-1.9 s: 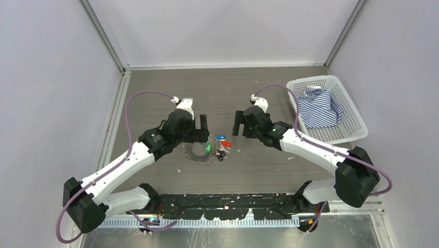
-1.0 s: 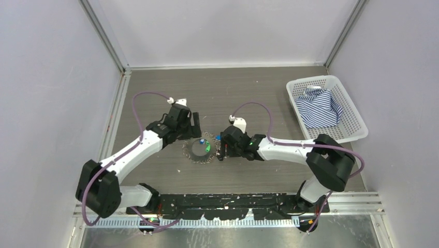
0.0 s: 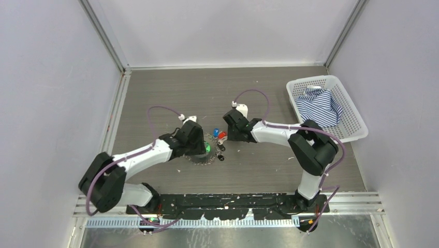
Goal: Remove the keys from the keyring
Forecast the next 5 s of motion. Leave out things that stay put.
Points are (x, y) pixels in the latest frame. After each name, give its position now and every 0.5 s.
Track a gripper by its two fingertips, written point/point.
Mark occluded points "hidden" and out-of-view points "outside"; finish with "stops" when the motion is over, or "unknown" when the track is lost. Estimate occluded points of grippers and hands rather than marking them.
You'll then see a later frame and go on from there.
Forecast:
large metal keyring with colored tagged keys: (203, 149) (203, 149) (203, 149) (206, 144) (210, 143) (215, 143) stops
robot's left gripper: (196, 151)/(204, 150) (190, 145)/(199, 144) (194, 146)/(202, 146) (199, 144)/(208, 145) (204, 141)/(214, 145) (207, 145)/(219, 150) (211, 147)/(216, 150) (215, 143)/(216, 144) stops
robot's right gripper: (230, 137)/(236, 137) (215, 148)/(221, 147) (217, 148)/(218, 148) (216, 142)/(216, 142) (220, 141)/(220, 141) (219, 140)/(220, 140) (220, 139)/(220, 139) (220, 137)/(225, 137) (229, 143)/(236, 143) (219, 141)/(226, 140) (217, 139)/(224, 138)

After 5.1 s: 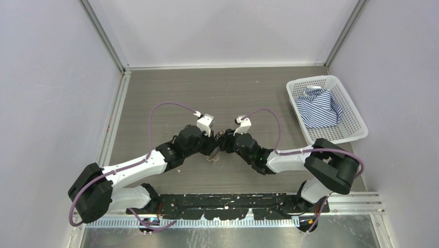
large metal keyring with colored tagged keys: (216, 146) (216, 143) (216, 146) (218, 148) (219, 145) (216, 133) (215, 137) (214, 147) (214, 146) (216, 147) (219, 146)
robot's left gripper: (216, 144)/(217, 145) (214, 142)/(215, 143) (214, 143)/(215, 144) (211, 148)/(216, 150) (206, 143)/(212, 146) (203, 137)/(208, 138) (203, 155)/(206, 154) (206, 154)/(210, 153) (209, 151)/(211, 151) (215, 150)/(216, 151) (213, 147)/(215, 149)
robot's right gripper: (217, 139)/(224, 138) (221, 137)/(221, 137) (225, 142)/(226, 142) (226, 145)/(226, 144) (227, 143)/(227, 143) (222, 118)/(222, 118) (225, 154)/(226, 154) (223, 158)/(223, 157) (223, 158)/(224, 158) (226, 157)/(226, 157) (225, 152)/(226, 152)

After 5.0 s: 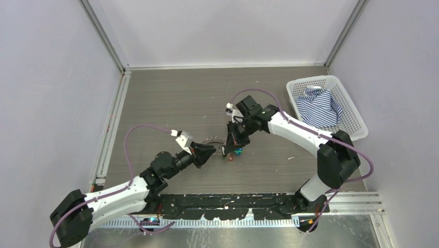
large metal keyring with colored tagged keys: (220, 147) (215, 142) (212, 137) (212, 135) (216, 144) (222, 158) (227, 167) (229, 165) (231, 161) stops
robot's left gripper: (214, 147)/(215, 148) (208, 151)/(210, 153) (204, 146)/(209, 150) (206, 142)/(210, 145) (203, 139)/(207, 142) (208, 162)/(210, 163) (225, 160)/(227, 161) (235, 168)/(237, 169) (237, 163)/(239, 166) stops
robot's right gripper: (226, 153)/(226, 153) (218, 142)/(218, 142) (212, 134)/(212, 134) (211, 132)/(211, 132) (218, 143)/(218, 144) (239, 177)/(240, 177) (246, 175)/(247, 175) (245, 171)/(245, 171) (244, 168)/(244, 168) stops

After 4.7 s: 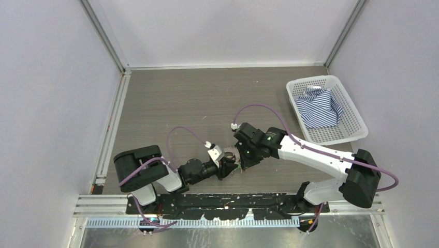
robot's left gripper: (236, 161)/(238, 164) (237, 161)/(239, 165) (238, 158)/(239, 162) (235, 156)/(237, 162) (231, 152)/(233, 158) (239, 154)/(240, 159) (241, 155)/(242, 160) (243, 157)/(243, 158) (241, 158)/(241, 159) (239, 157)/(239, 158) (237, 157)/(237, 158)

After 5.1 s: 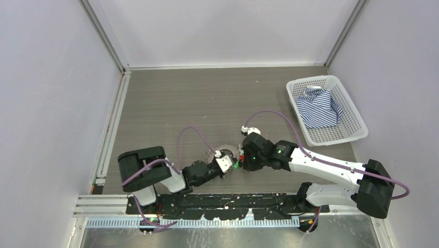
large metal keyring with colored tagged keys: (228, 158) (225, 157) (224, 157) (227, 158) (229, 159) (230, 160) (222, 169) (214, 161) (215, 163) stops
robot's left gripper: (237, 157)/(237, 158) (236, 157)/(236, 158) (235, 159)/(236, 160) (235, 160)/(235, 160) (235, 159)/(235, 160) (234, 160)/(234, 160) (218, 154)/(223, 159) (209, 165)/(216, 168) (212, 163)/(217, 165) stops
robot's right gripper: (245, 167)/(245, 167) (244, 169)/(244, 169) (243, 170)/(244, 170) (243, 165)/(244, 165) (244, 164)/(244, 164) (242, 165)/(242, 165) (237, 174)/(238, 174) (227, 165)/(227, 165) (234, 174)/(239, 173) (232, 172)/(241, 169) (229, 173)/(238, 168)

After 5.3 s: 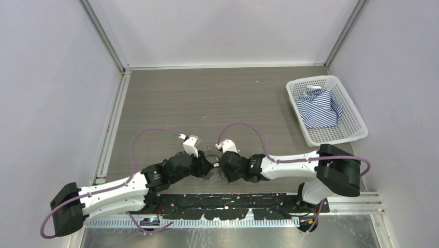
robot's left gripper: (208, 164)/(212, 165) (208, 165)/(212, 166) (208, 166)/(212, 167) (212, 167)/(216, 168) (209, 167)/(212, 167) (207, 171)/(212, 172) (213, 170)/(217, 170) (217, 164)/(223, 164) (210, 164)/(218, 168) stops
robot's right gripper: (227, 174)/(235, 169) (227, 172)/(229, 170) (226, 172)/(228, 171) (227, 175)/(234, 171) (229, 180)/(239, 173) (228, 177)/(231, 175) (233, 173)/(233, 173) (233, 172)/(235, 171) (230, 164)/(236, 163) (221, 162)/(227, 161) (225, 163)/(231, 162)

